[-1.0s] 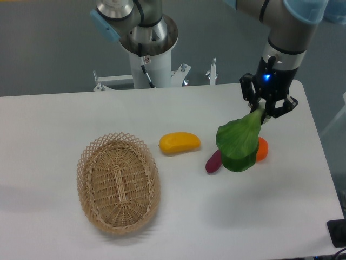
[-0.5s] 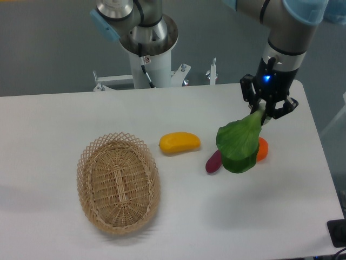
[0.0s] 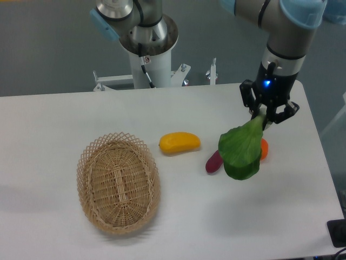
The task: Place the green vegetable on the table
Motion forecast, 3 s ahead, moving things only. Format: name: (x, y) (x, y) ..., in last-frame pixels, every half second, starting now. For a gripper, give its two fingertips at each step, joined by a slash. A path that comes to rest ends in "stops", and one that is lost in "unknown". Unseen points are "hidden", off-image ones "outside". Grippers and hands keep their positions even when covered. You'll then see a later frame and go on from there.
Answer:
green leafy vegetable: (242, 147) (232, 186) (215, 217) (207, 227) (205, 225) stops
gripper: (262, 126)/(255, 122) (249, 164)/(241, 160) (231, 200)/(225, 197) (224, 206)/(219, 202) (220, 205)/(210, 198) (232, 212)/(208, 193) (247, 200)/(218, 182)

